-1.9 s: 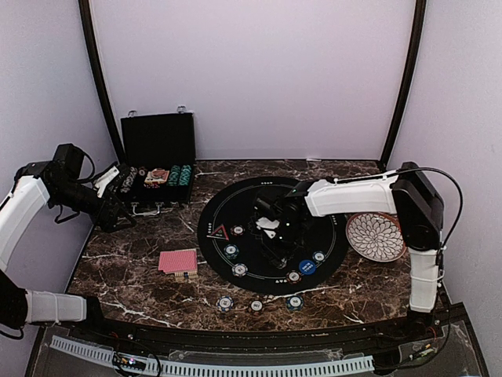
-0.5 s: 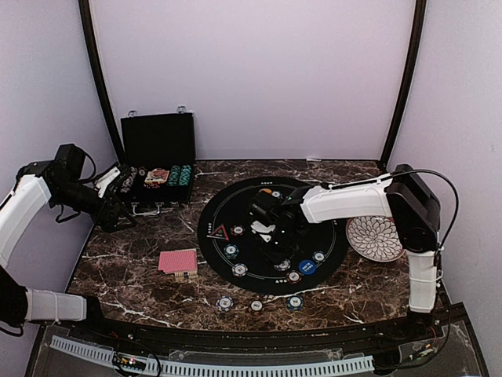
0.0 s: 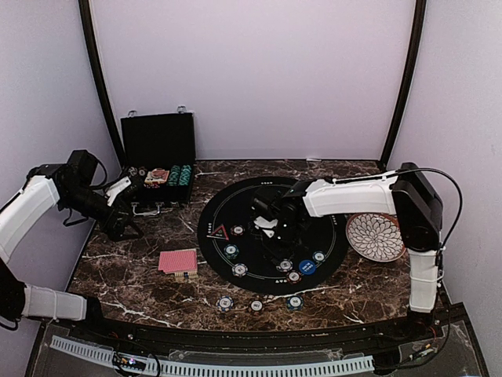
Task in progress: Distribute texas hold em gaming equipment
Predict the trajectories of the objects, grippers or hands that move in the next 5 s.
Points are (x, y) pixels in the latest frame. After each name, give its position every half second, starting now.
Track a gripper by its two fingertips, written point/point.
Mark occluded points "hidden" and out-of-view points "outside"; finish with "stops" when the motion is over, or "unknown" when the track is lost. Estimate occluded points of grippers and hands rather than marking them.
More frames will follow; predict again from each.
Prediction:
red-backed card deck: (178, 261) (178, 261) (178, 261) (178, 261) (178, 261) (178, 261) (178, 261) (178, 261) (179, 260) (181, 259) (183, 248)
red-backed playing card: (178, 260) (178, 260) (178, 260) (178, 260) (178, 260) (178, 260) (178, 260) (178, 260) (179, 260) (181, 258) (183, 248)
robot's left gripper: (133, 216)/(143, 235) (154, 237)/(157, 261) (166, 239)/(166, 266) (171, 244)/(168, 272) (171, 248)/(169, 275) (172, 246)/(170, 274) (172, 247)/(171, 275) (172, 248)/(172, 276) (172, 250)/(172, 276) (172, 252)/(172, 271) (171, 250)/(172, 270)
robot's right gripper: (270, 262)/(286, 249) (250, 235)/(276, 219) (249, 228)/(277, 216) (250, 230)/(278, 218) (250, 230)/(278, 218) (251, 231)/(279, 219) (250, 232)/(277, 220) (249, 232)/(277, 221) (250, 234)/(278, 222) stops

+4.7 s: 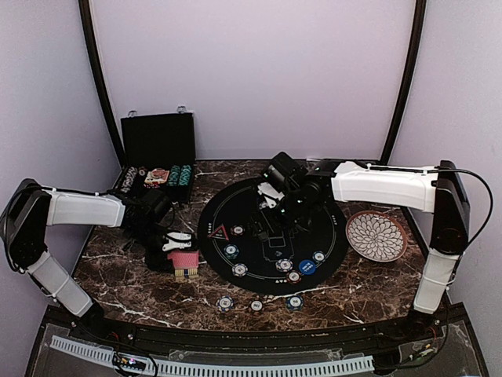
red-backed card deck: (181, 258) (184, 239) (188, 220) (191, 214) (193, 212) (196, 211) (198, 212) (198, 212) (199, 209) (200, 211) (201, 216)
red-backed playing card: (181, 258) (184, 238) (188, 219) (191, 213) (193, 211) (196, 210) (198, 211) (198, 211) (199, 208) (200, 210) (201, 214)
robot's left gripper: (172, 252)/(172, 271) (170, 246)/(171, 265) (177, 221)/(179, 240) (182, 212)/(185, 231) (183, 210)/(186, 229) (184, 211)/(188, 229) (187, 212)/(190, 230) (187, 212)/(191, 230) (189, 198)/(195, 226) (182, 179)/(192, 208) (189, 189)/(192, 220)
robot's right gripper: (252, 236)/(279, 225) (248, 231)/(275, 223) (229, 210)/(252, 215) (211, 205)/(228, 219) (207, 205)/(219, 221) (204, 208)/(214, 224) (199, 206)/(205, 220) (199, 211)/(201, 217) (200, 212)/(201, 215) (203, 207)/(204, 210) (203, 216)/(205, 220)

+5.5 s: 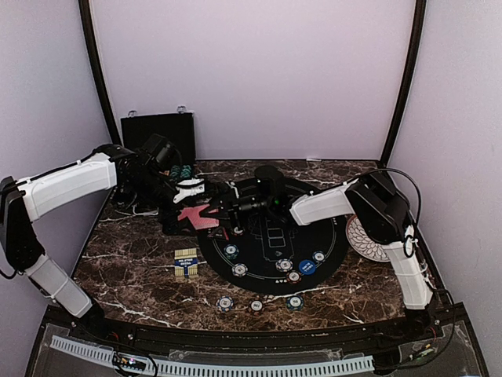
robot's left gripper: (195, 205)/(196, 235) (199, 206)/(200, 236) (199, 211)/(200, 231) (201, 213)/(201, 233) (201, 211)/(201, 231) (202, 212)/(203, 240) (203, 211)/(203, 238) (204, 210)/(204, 239) (203, 217)/(203, 236) stops

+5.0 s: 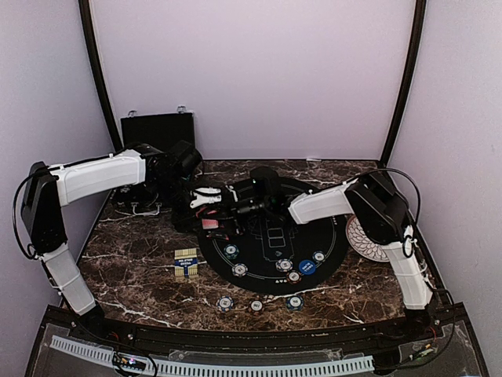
robot's right gripper: (201, 217)/(206, 228) (208, 217)/(213, 226) (212, 219)/(216, 227) (209, 213)/(214, 226) (205, 213)/(210, 226) (213, 216)/(217, 224) (218, 218)/(221, 224) (218, 218)/(220, 222) (216, 217)/(218, 220) (217, 223)/(217, 224) (220, 224)/(220, 224)

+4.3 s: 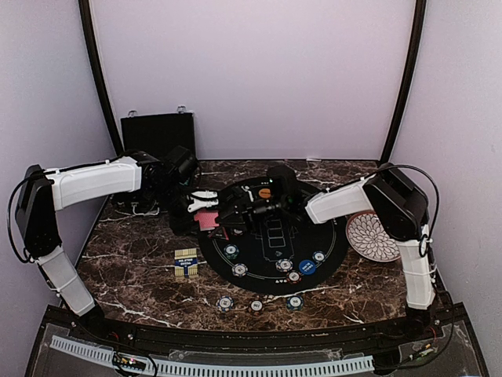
red-backed card deck: (204, 221) (204, 221) (204, 221) (203, 220) (203, 219) (203, 220) (202, 220) (198, 218) (194, 217) stops
red-backed playing card: (206, 219) (207, 219) (208, 218) (209, 218) (209, 218) (210, 218) (216, 216) (225, 213) (226, 211) (218, 212) (218, 215)
robot's left gripper: (196, 216)/(199, 236) (196, 216)/(199, 236) (195, 216)/(198, 235) (195, 216)/(198, 235) (196, 215)/(199, 234) (195, 217)/(198, 236) (195, 217)/(198, 236) (191, 214)/(194, 233) (187, 213)/(191, 232) (186, 216)/(190, 235) (186, 218)/(189, 237)
robot's right gripper: (217, 222)/(218, 224) (218, 223)/(218, 223) (225, 222)/(225, 222) (218, 213)/(223, 225) (212, 217)/(216, 227) (217, 220)/(219, 224) (223, 218)/(223, 218) (236, 215)/(236, 215) (230, 205)/(230, 205) (224, 213)/(224, 213) (224, 216)/(226, 218)

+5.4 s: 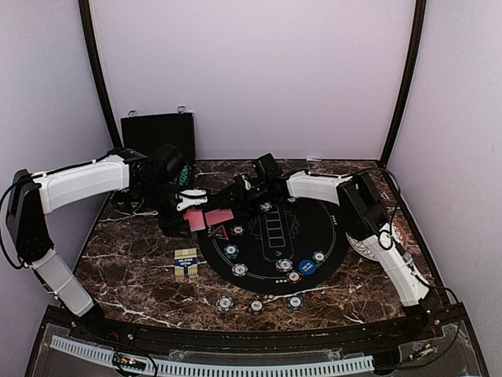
robot's left gripper: (186, 218)/(189, 237) (186, 218)/(189, 237) (187, 217)/(190, 236) (189, 213)/(193, 232) (191, 213)/(195, 232) (192, 212)/(196, 231) (192, 207)/(199, 234) (196, 207)/(201, 232) (197, 211)/(201, 230) stops
robot's right gripper: (223, 207)/(232, 215) (233, 205)/(248, 215) (215, 207)/(224, 221) (209, 212)/(217, 226) (204, 211)/(211, 226) (194, 216)/(198, 225) (195, 218)/(196, 222) (197, 219)/(198, 222) (199, 219)/(199, 222) (199, 218)/(200, 226) (199, 216)/(204, 229)

